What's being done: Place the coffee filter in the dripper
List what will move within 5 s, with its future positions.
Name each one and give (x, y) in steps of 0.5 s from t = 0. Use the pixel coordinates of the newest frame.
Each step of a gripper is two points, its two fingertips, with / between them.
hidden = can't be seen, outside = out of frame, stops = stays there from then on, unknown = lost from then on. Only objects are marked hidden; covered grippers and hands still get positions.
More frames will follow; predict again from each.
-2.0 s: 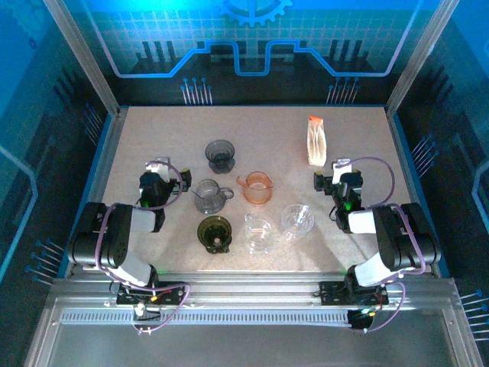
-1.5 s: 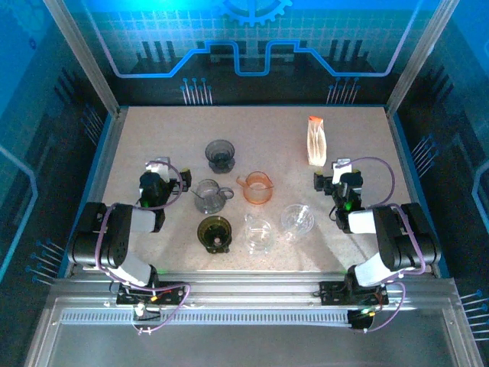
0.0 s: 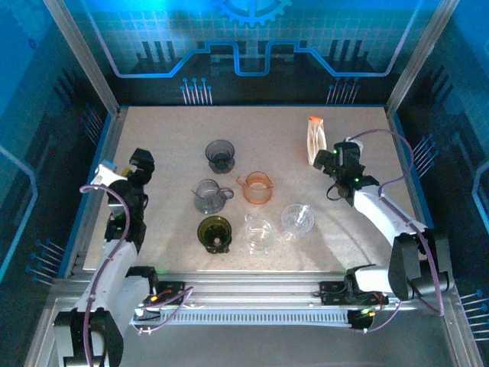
clear plastic dripper: (297, 221) (297, 221) (297, 221) (297, 221) (296, 221) (288, 220) (274, 218) (262, 217) (259, 222) (258, 224) (258, 226)
robot's left gripper: (128, 168)/(140, 150) (170, 165)/(181, 150) (199, 204)/(213, 196) (196, 208)/(214, 198) (195, 209)/(214, 198) (195, 209)/(214, 199) (192, 206)/(212, 196) stops
robot's right gripper: (324, 156)/(349, 166) (288, 180)/(314, 180) (288, 208)/(309, 203) (307, 216)/(324, 216) (307, 221)/(314, 221) (312, 216)/(313, 216) (302, 194)/(303, 194) (274, 212)/(274, 211) (271, 215)/(272, 215) (274, 220)/(275, 219) (272, 220)/(273, 220)

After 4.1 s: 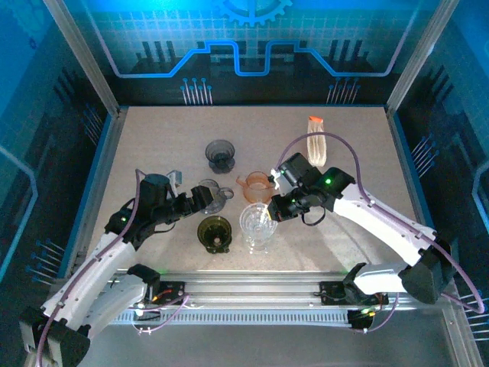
robot's left gripper: (191, 206)/(211, 196) (191, 206)/(211, 196) (191, 207)/(211, 197) (191, 207)/(211, 198) (191, 208)/(212, 198) (192, 208)/(212, 198) (191, 208)/(212, 198) (193, 197)/(212, 188) stops
robot's right gripper: (271, 215)/(272, 215) (274, 220)/(275, 220) (272, 220)/(272, 220) (267, 218)/(274, 216) (265, 216)/(271, 214) (262, 213)/(271, 211) (262, 202)/(279, 197) (302, 155)/(318, 158) (311, 144)/(319, 145) (316, 134)/(319, 135) (316, 130)/(321, 132)

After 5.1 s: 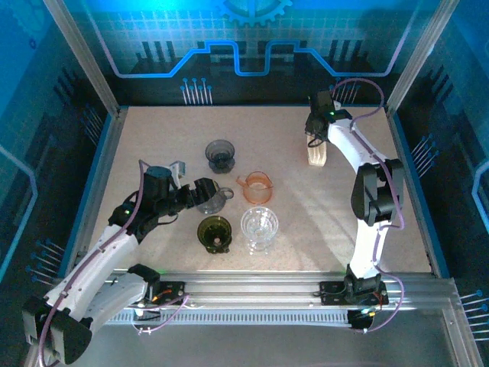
white paper coffee filter: (316, 142) (316, 142) (316, 142) (316, 142) (316, 142) (317, 142) (309, 151) (297, 167) (284, 183) (272, 210) (267, 222)
robot's right gripper: (316, 130)/(321, 132) (316, 130)/(321, 132) (316, 129)/(320, 131) (317, 132)/(320, 134) (319, 135)/(319, 135) (321, 132)/(321, 132) (330, 131)/(330, 131) (336, 135)/(336, 135) (293, 172)/(294, 171) (275, 209)/(275, 209) (256, 223)/(256, 222)

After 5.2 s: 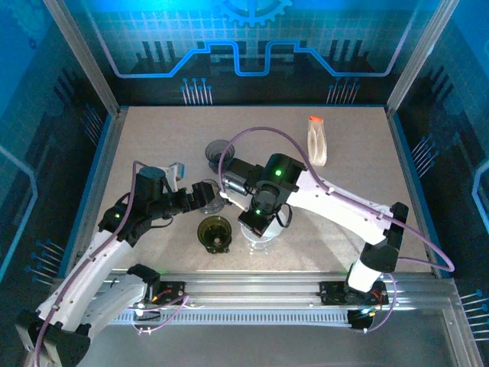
robot's left gripper: (194, 198)/(214, 192) (194, 199)/(214, 192) (198, 198)/(215, 192) (225, 201)/(244, 204) (235, 216)/(249, 223) (235, 216)/(245, 220) (232, 212)/(249, 217) (238, 215)/(251, 219) (238, 218)/(246, 220) stops
robot's right gripper: (254, 228)/(254, 228) (253, 232)/(254, 232) (248, 234)/(260, 220) (273, 212)/(291, 200) (274, 216)/(291, 206) (276, 217)/(291, 209) (276, 217)/(291, 210) (276, 217)/(291, 210) (276, 217)/(291, 210) (264, 223)/(283, 211) (260, 226)/(279, 215)

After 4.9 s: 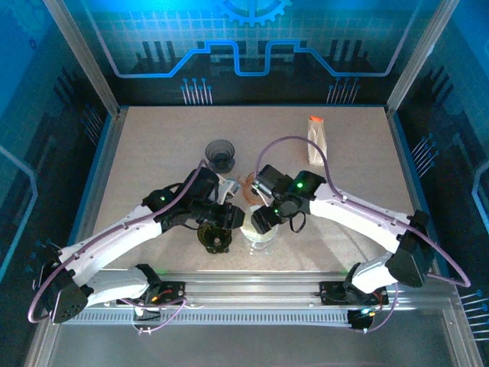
robot's right gripper: (261, 225)/(279, 213) (261, 231)/(279, 220) (261, 231)/(279, 220) (266, 226)/(285, 214) (272, 224)/(293, 212) (273, 216)/(294, 204) (278, 208)/(300, 198) (274, 211)/(295, 201) (274, 219)/(293, 210) (273, 218)/(294, 208) (278, 208)/(301, 199)

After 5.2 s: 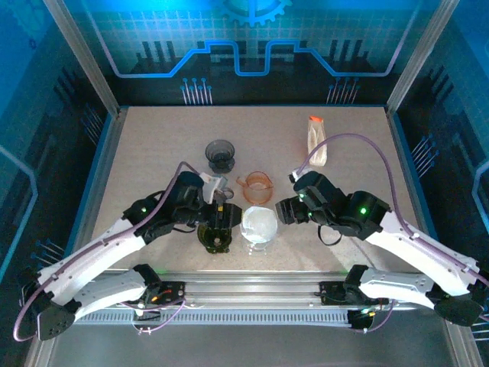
clear plastic dripper: (259, 226) (259, 226) (259, 226) (259, 226) (259, 226) (259, 226) (257, 223) (250, 214) (240, 201) (229, 190) (220, 181)
white paper coffee filter: (259, 224) (259, 224) (259, 224) (259, 224) (259, 224) (259, 224) (257, 222) (250, 212) (240, 199) (229, 187) (220, 178)
clear glass pitcher: (258, 234) (258, 234) (258, 234) (258, 234) (258, 234) (258, 234) (256, 232) (250, 224) (240, 211) (230, 200) (221, 191)
gray glass pitcher: (210, 196) (210, 196) (210, 196) (210, 196) (210, 196) (210, 196) (210, 196) (210, 196) (208, 196) (203, 193) (196, 188)
robot's left gripper: (228, 212)/(243, 215) (205, 207)/(219, 205) (198, 219)/(216, 215) (197, 220)/(214, 215) (193, 220)/(208, 213) (194, 220)/(208, 213) (194, 219)/(207, 212) (191, 221)/(204, 214) (189, 222)/(201, 214) (185, 224)/(197, 216) (183, 225)/(195, 216)
robot's right gripper: (282, 206)/(305, 197) (298, 207)/(321, 203) (301, 228)/(322, 226) (289, 250)/(305, 247) (277, 255)/(286, 253) (270, 254)/(277, 251) (266, 253)/(273, 251) (260, 246)/(266, 244) (249, 235)/(255, 233) (239, 225)/(244, 224) (230, 217)/(235, 216)

